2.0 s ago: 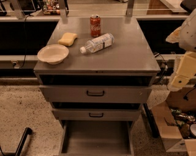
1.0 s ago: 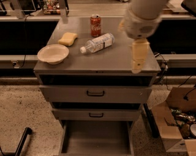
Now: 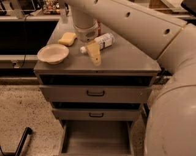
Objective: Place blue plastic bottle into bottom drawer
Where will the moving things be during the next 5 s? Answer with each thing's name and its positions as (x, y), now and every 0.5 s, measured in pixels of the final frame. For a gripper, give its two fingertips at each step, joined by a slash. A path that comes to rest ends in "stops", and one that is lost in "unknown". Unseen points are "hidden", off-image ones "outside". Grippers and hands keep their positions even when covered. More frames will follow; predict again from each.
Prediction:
clear plastic bottle with blue and white label: (99, 44) (99, 44) (99, 44) (98, 43) (97, 43) (94, 42) (93, 40) (96, 31) (100, 25) (99, 34) (98, 49)
yellow two-finger robot gripper: (97, 64)/(77, 35) (98, 61)/(79, 36) (94, 58)/(79, 37) (90, 55)/(80, 43) (85, 53)/(81, 46) (82, 51)/(78, 43) (80, 48)/(76, 41) (81, 38)/(78, 31) (81, 30)/(79, 22) (77, 35)/(76, 26) (73, 47)/(73, 37)

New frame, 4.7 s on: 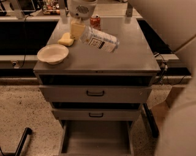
clear plastic bottle with blue and white label: (97, 39) (98, 53) (98, 62) (97, 69) (89, 88) (79, 111) (77, 120) (81, 122) (86, 122) (89, 121) (92, 120)
yellow two-finger robot gripper: (73, 39)/(73, 29) (73, 51)/(73, 41) (73, 59)/(73, 48) (72, 65)/(73, 54) (66, 84)/(67, 73) (58, 106)/(60, 96) (62, 113)/(65, 104) (71, 114)/(73, 107) (77, 113)/(79, 106) (83, 114)/(85, 107) (89, 115)/(91, 107)

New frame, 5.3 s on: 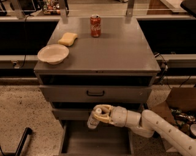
clear plastic bottle with blue and white label: (94, 119) (96, 122) (98, 125) (98, 127) (99, 130) (99, 133) (99, 136) (99, 138) (99, 139) (99, 139) (98, 140)
yellow two-finger robot gripper: (93, 115)/(95, 108) (94, 118)/(95, 111) (94, 120)/(96, 114) (95, 123)/(96, 117) (95, 126)/(97, 120) (96, 129)/(97, 124) (96, 132)/(97, 127) (96, 133)/(97, 128) (95, 134)/(96, 129) (95, 136)/(97, 128) (93, 141)/(99, 125)

